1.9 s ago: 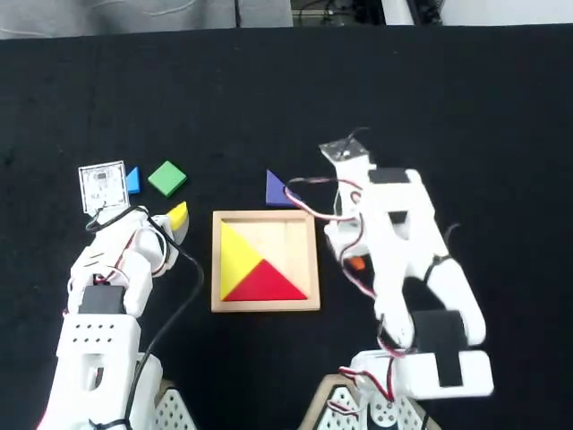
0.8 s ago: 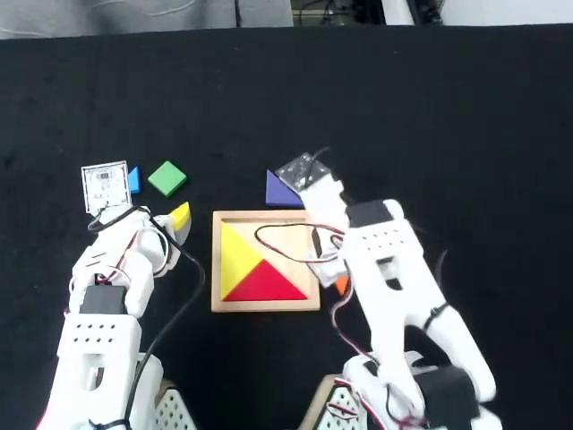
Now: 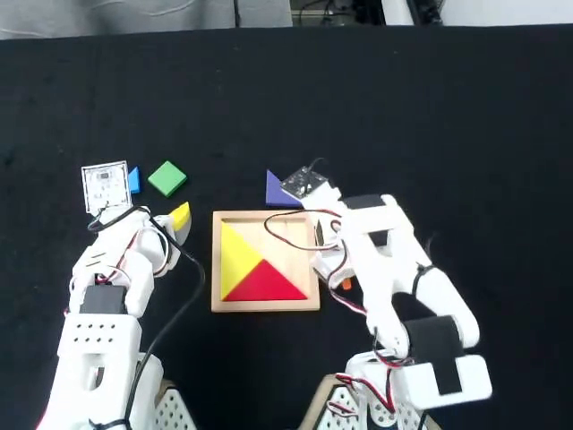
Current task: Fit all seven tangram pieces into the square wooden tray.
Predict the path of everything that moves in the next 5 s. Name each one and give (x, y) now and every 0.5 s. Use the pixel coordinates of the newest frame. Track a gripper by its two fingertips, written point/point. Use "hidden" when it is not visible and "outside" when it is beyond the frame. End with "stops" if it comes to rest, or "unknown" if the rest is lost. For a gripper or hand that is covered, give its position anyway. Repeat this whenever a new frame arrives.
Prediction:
orange parallelogram: (338, 266) (357, 256) (362, 259) (363, 259) (363, 259) (343, 256) (319, 252) (300, 251) (302, 258) (304, 265) (302, 269)
left gripper: (187, 204)/(93, 219) (183, 205)/(90, 219) (171, 207)/(82, 218) (162, 177)/(97, 181) (185, 183)/(132, 176) (178, 196)/(125, 192) (164, 210)/(107, 213) (153, 222)/(93, 230) stops
right gripper: (326, 275)/(347, 260) (346, 257)/(367, 245) (349, 257)/(371, 247) (350, 260)/(372, 250) (350, 260)/(372, 250) (332, 260)/(353, 249) (309, 261)/(330, 247) (291, 262)/(312, 248) (291, 264)/(313, 254) (290, 267)/(315, 261) (289, 264)/(317, 259)

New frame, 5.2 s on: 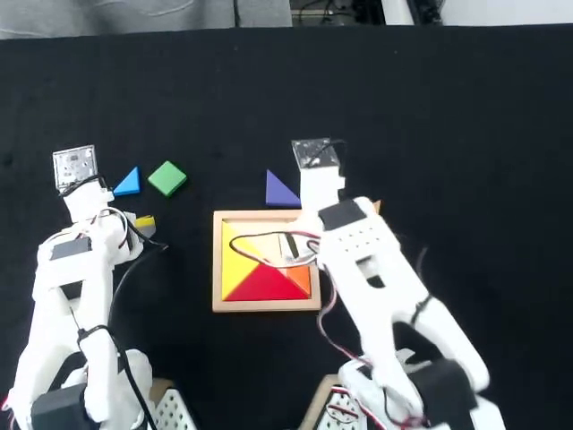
left gripper: (152, 219)/(91, 228) (152, 219)/(91, 228) (155, 220)/(94, 229) (155, 220)/(94, 229) (155, 220)/(94, 229) (149, 210)/(95, 210) (144, 199)/(96, 190) (143, 191)/(103, 175) (149, 197)/(110, 175) (150, 197)/(113, 176) (141, 193)/(117, 177)
right gripper: (288, 261)/(318, 255) (285, 255)/(317, 245) (278, 262)/(306, 252) (283, 260)/(312, 251) (280, 276)/(306, 262) (301, 276)/(331, 263) (322, 275)/(355, 264) (331, 275)/(366, 264) stops

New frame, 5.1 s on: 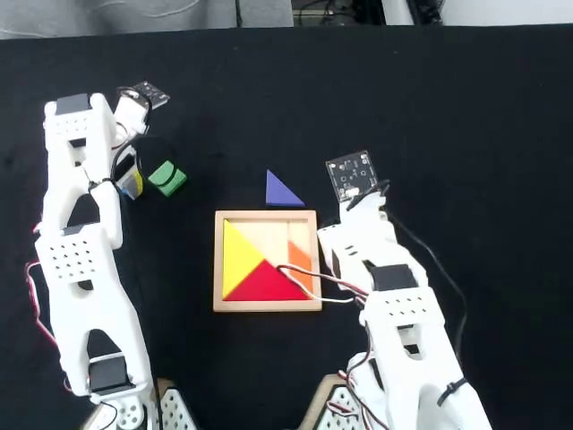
small blue triangle: (126, 185) hidden hidden hidden hidden hidden hidden (252, 236) (242, 227) (238, 224) (238, 224)
left gripper: (139, 193)/(117, 177) (197, 209)/(186, 187) (235, 237)/(233, 213) (247, 250)/(247, 227) (251, 249)/(251, 227) (254, 248)/(254, 227) (259, 246)/(254, 226) (260, 242)/(252, 224) (250, 236)/(240, 218) (256, 220)/(233, 202) (205, 190)/(143, 185)
right gripper: (334, 275)/(369, 264) (349, 268)/(386, 262) (370, 259)/(408, 260) (380, 255)/(419, 259) (380, 255)/(419, 259) (380, 255)/(419, 259) (380, 255)/(419, 259) (380, 255)/(419, 259) (380, 255)/(419, 259) (380, 255)/(419, 259) (373, 256)/(412, 259)

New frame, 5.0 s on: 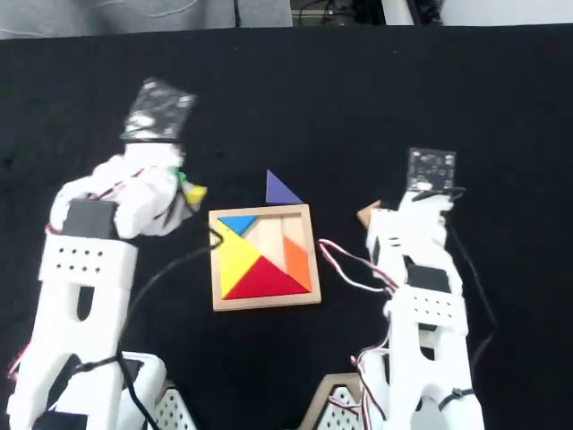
green square: (167, 178) (167, 178) (167, 178) (167, 179) (163, 174) (178, 169) hidden (218, 236) (230, 236) (250, 235) (262, 234)
left gripper: (205, 190)/(143, 185) (167, 189)/(118, 176) (181, 191)/(138, 172) (189, 192)/(154, 170) (179, 179)/(153, 166) (195, 172)/(168, 158) (215, 202)/(188, 186) (231, 236)/(201, 219) (247, 242)/(216, 227) (267, 238)/(236, 225) (278, 238)/(248, 224)
right gripper: (373, 256)/(412, 259) (362, 264)/(399, 262) (359, 266)/(397, 263) (357, 267)/(395, 263) (358, 265)/(395, 261) (361, 253)/(398, 249) (373, 238)/(408, 234) (376, 225)/(407, 218) (364, 219)/(394, 213) (349, 217)/(381, 213) (341, 216)/(373, 213)

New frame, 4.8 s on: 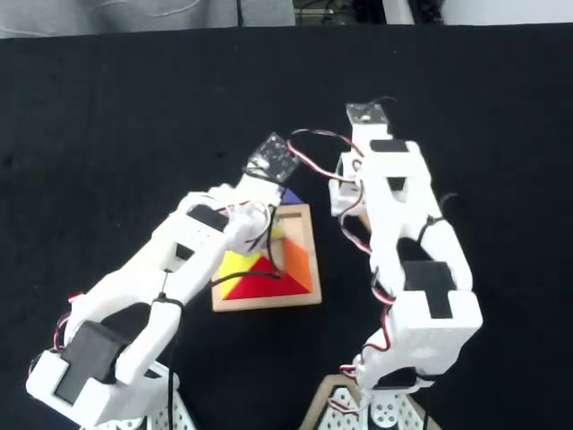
green square: (262, 234) hidden hidden hidden hidden (251, 237) (257, 236) stops
left gripper: (278, 236)/(249, 223) (278, 241)/(246, 225) (277, 246)/(244, 228) (272, 251)/(237, 230) (249, 254)/(214, 235) (234, 253)/(198, 235) (235, 247)/(200, 232) (257, 243)/(220, 229) (275, 243)/(238, 227) (272, 226)/(231, 214) (219, 230)/(159, 228)
right gripper: (340, 216)/(372, 213) (342, 216)/(373, 214) (343, 215)/(374, 214) (344, 215)/(374, 214) (344, 215)/(374, 214) (344, 215)/(374, 214) (345, 216)/(374, 214) (347, 217)/(373, 215) (359, 220)/(382, 218) (363, 222)/(387, 221) (309, 237)/(332, 231)

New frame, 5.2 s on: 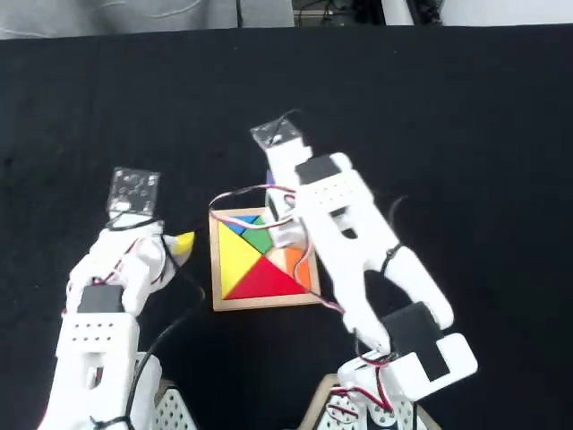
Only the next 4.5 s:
purple triangle: (280, 192) hidden hidden hidden hidden hidden (280, 192) (280, 192) (285, 192) (305, 189)
right gripper: (282, 245)/(304, 236) (269, 249)/(291, 245) (269, 252)/(291, 248) (262, 262)/(285, 255) (257, 266)/(281, 258) (264, 246)/(288, 237) (281, 200)/(308, 191) (259, 199)/(285, 188) (262, 205)/(285, 193) (288, 193)/(311, 184)

